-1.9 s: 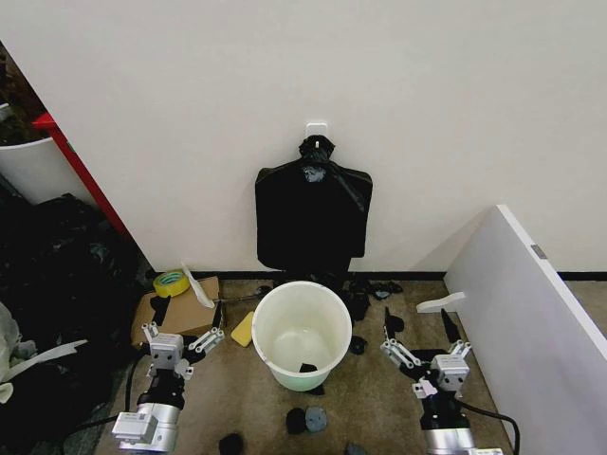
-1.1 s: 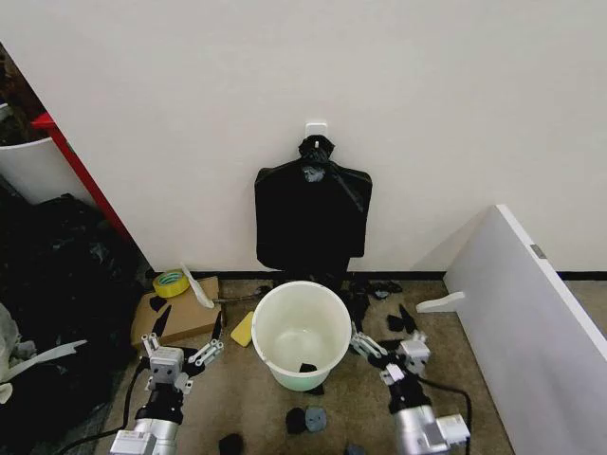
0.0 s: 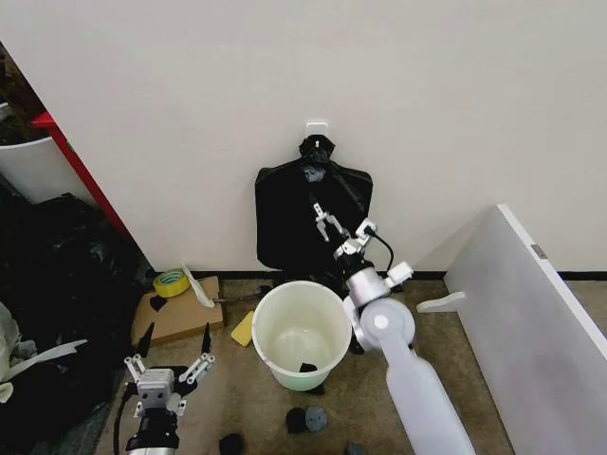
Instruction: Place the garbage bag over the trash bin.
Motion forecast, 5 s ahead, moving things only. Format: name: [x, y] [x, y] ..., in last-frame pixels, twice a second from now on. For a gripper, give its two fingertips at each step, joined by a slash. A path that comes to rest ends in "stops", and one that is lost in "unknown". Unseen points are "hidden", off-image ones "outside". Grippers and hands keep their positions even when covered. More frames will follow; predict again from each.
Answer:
black garbage bag: [313, 216] [315, 216] [315, 216] [314, 217] [314, 219] [316, 227] [319, 235] stops
robot's left gripper: [155, 327]/[207, 327] [147, 316]/[201, 315] [150, 310]/[203, 308] [153, 311]/[206, 311] [152, 309]/[205, 308] [161, 306]/[212, 306] [166, 305]/[216, 306] [171, 304]/[220, 305] [174, 304]/[223, 306] [178, 306]/[226, 309] [181, 305]/[228, 307]
robot's right gripper: [326, 209]/[313, 197] [326, 185]/[315, 170] [321, 174]/[311, 161] [314, 171]/[310, 168] [314, 180]/[314, 180] [326, 238]/[326, 238] [329, 285]/[329, 285] [325, 318]/[325, 318] [324, 334]/[324, 334] [321, 344]/[321, 344] [332, 318]/[329, 321]

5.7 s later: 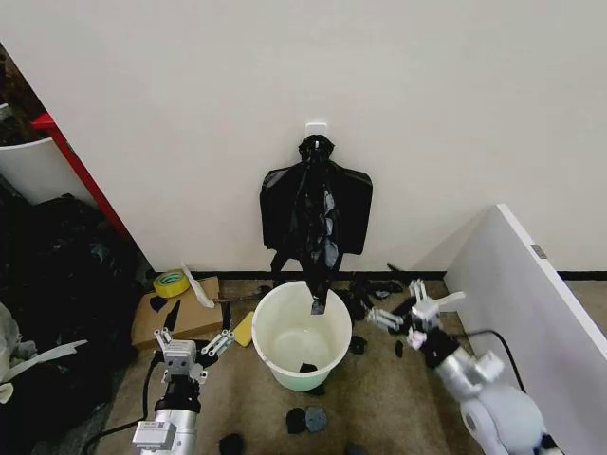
robot's left gripper: [181, 304]/[227, 306] [179, 306]/[225, 308] [177, 305]/[223, 305] [172, 301]/[220, 302] [202, 247]/[246, 254] [265, 227]/[301, 241] [294, 213]/[319, 225] [305, 226]/[310, 228] [299, 221]/[310, 225] [291, 221]/[321, 235] [301, 227]/[314, 233]
robot's right gripper: [386, 266]/[357, 286] [345, 236]/[316, 254] [337, 238]/[325, 246] [328, 241]/[328, 242] [345, 239]/[345, 240] [340, 240]/[340, 240] [349, 237]/[349, 237] stops

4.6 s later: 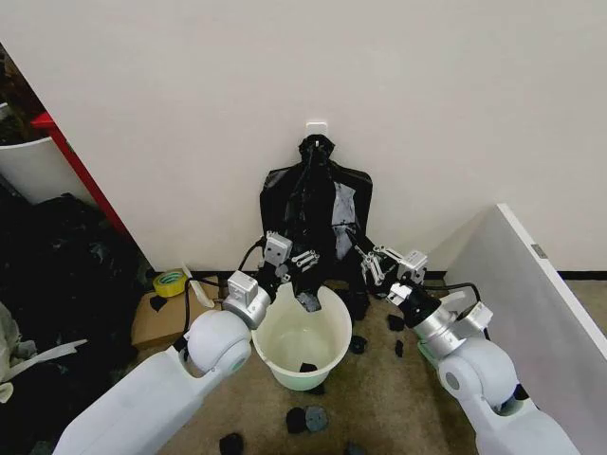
black garbage bag: [322, 238] [322, 238] [326, 234] [318, 254] [315, 290] [305, 298] [309, 317] [304, 330] [306, 340] [302, 353] [299, 356]
robot's left gripper: [293, 224]/[320, 236] [303, 229]/[310, 232] [299, 219]/[300, 219] [287, 243]/[287, 243] [285, 269]/[285, 269] [279, 288]/[279, 288] [275, 309]/[275, 309] [262, 326]/[262, 326] [257, 335]/[257, 335] [247, 366]/[248, 366] [242, 360]/[242, 360]
robot's right gripper: [350, 233]/[350, 233] [350, 232]/[350, 232] [356, 229]/[356, 229] [346, 247]/[346, 247] [330, 275]/[330, 275] [324, 287]/[324, 287] [340, 313]/[340, 313] [352, 335]/[351, 335] [361, 352]/[361, 352] [360, 364]/[360, 364] [358, 361]/[357, 361]

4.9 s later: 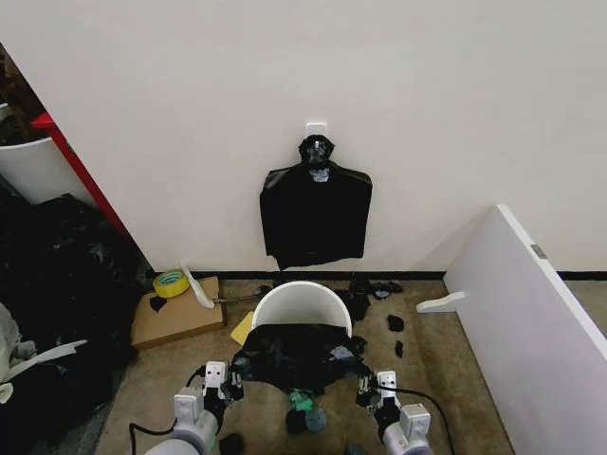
black garbage bag: [299, 358] [298, 348] [297, 346] [300, 348] [300, 348] [300, 348] [300, 348] [300, 348] [297, 347] [296, 342] [305, 334]
pale green trash bin: [302, 335] [302, 334] [303, 333] [303, 335] [303, 335] [303, 335] [303, 335] [303, 335] [302, 335] [303, 330] [318, 326]
robot's left gripper: [242, 364]/[242, 364] [239, 344]/[239, 344] [239, 340]/[239, 340] [220, 349]/[240, 350] [192, 341]/[231, 342] [170, 332]/[215, 333] [185, 340]/[233, 345] [217, 362]/[265, 371] [220, 366]/[268, 373] [222, 368]/[269, 375] [221, 355]/[267, 361]
robot's right gripper: [358, 364]/[358, 364] [358, 353]/[358, 353] [362, 352]/[362, 352] [373, 361]/[358, 364] [399, 339]/[363, 352] [368, 295]/[342, 315] [325, 281]/[306, 302] [314, 280]/[300, 299] [305, 287]/[299, 295] [309, 292]/[309, 292] [348, 285]/[347, 285]

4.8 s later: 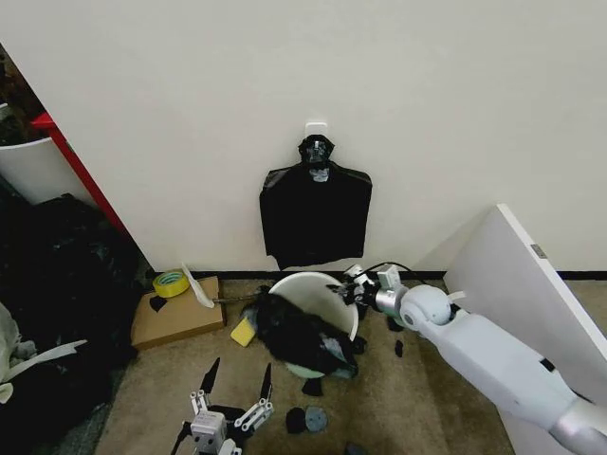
pale green trash bin: [310, 324] [329, 328] [321, 324] [316, 325] stops
robot's left gripper: [222, 361]/[269, 367] [216, 344]/[263, 349] [196, 336]/[243, 341] [198, 337]/[244, 342] [203, 339]/[249, 344] [210, 336]/[254, 338] [231, 339]/[268, 342] [235, 324]/[270, 324] [236, 313]/[268, 310] [255, 320]/[286, 315] [265, 318]/[295, 316]
robot's right gripper: [333, 283]/[332, 284] [361, 296]/[361, 296] [359, 307]/[358, 307] [353, 313]/[352, 313] [358, 313]/[350, 312] [387, 309]/[360, 304] [398, 302]/[361, 299] [401, 306]/[364, 303] [401, 308]/[363, 305] [403, 310]/[365, 307] [404, 314]/[366, 311]

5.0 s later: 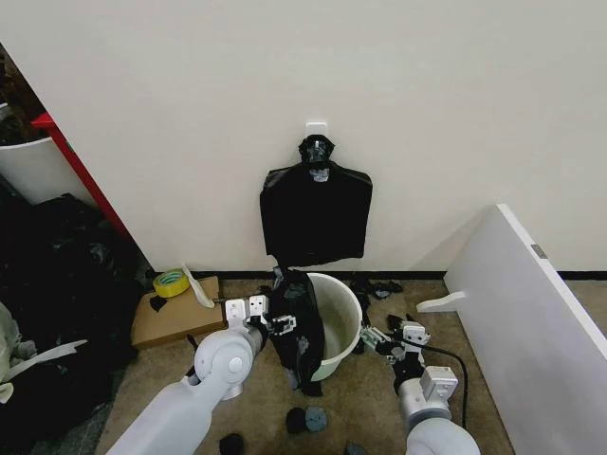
black garbage bag: [295, 328] [296, 328] [298, 329] [299, 309] [305, 312] [303, 317] [300, 321] [303, 314] [314, 304] [323, 303] [327, 310]
pale green trash bin: [314, 326] [317, 328] [320, 330] [325, 308] [334, 313] [332, 319] [328, 323] [320, 327] [321, 332] stops
robot's left gripper: [265, 318]/[295, 316] [273, 322]/[289, 320] [280, 323]/[280, 323] [280, 295]/[280, 295] [290, 294]/[290, 294] [283, 300]/[284, 300] [281, 304]/[281, 304] [273, 305]/[273, 305] stops
robot's right gripper: [404, 314]/[366, 311] [402, 312]/[365, 308] [403, 313]/[365, 310] [388, 288]/[347, 290] [342, 283]/[304, 293] [325, 290]/[304, 296] [317, 295]/[317, 295] [345, 278]/[345, 278] [375, 280]/[375, 280] [390, 298]/[390, 298] [393, 326]/[393, 326]

